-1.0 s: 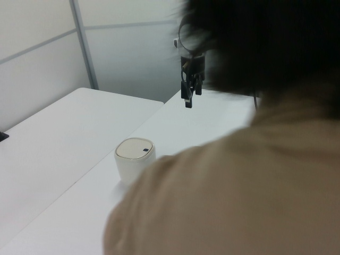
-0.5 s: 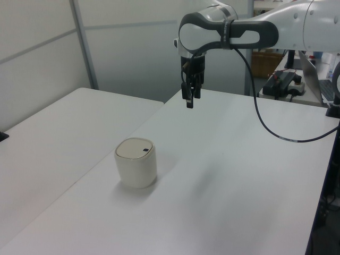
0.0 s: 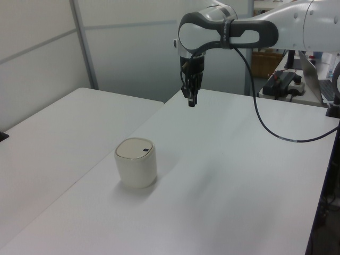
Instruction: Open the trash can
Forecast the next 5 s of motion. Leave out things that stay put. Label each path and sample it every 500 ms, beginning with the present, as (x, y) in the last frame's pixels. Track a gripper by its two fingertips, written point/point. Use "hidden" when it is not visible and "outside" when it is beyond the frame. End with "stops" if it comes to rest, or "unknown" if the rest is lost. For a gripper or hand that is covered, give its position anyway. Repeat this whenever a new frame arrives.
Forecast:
cream trash can lid: (134, 148) (134, 148) (134, 148) (134, 149) (134, 148) (123, 136) (121, 134) stops
gripper: (194, 104)/(192, 106) (178, 112)/(178, 112) (148, 128)/(148, 128) (140, 148)/(140, 148) (140, 148)/(140, 148) (160, 115)/(160, 116) (196, 93)/(191, 100) (200, 92)/(192, 104) (205, 90)/(199, 102) (208, 90)/(200, 101) (210, 88)/(202, 99)

